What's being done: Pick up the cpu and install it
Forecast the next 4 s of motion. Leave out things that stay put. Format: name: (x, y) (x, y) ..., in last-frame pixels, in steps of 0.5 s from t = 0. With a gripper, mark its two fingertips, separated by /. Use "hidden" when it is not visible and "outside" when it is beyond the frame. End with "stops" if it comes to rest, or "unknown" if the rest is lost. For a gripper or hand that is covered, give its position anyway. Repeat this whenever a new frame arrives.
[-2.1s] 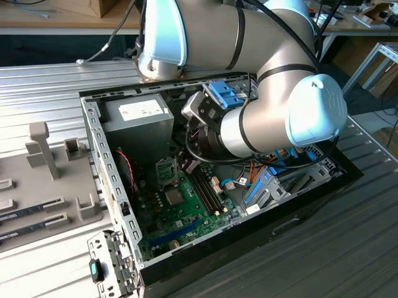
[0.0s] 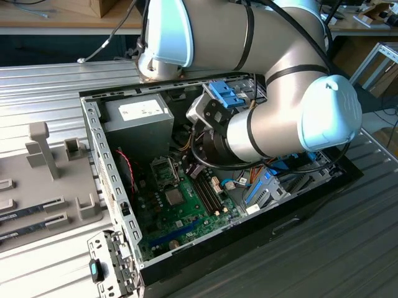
gripper: (181, 157)/(181, 157) (182, 157)/(182, 157) (182, 161)/(182, 161) (184, 167)/(183, 167) (183, 168)/(183, 168) (179, 160)/(179, 160) (177, 154)/(177, 154) stops

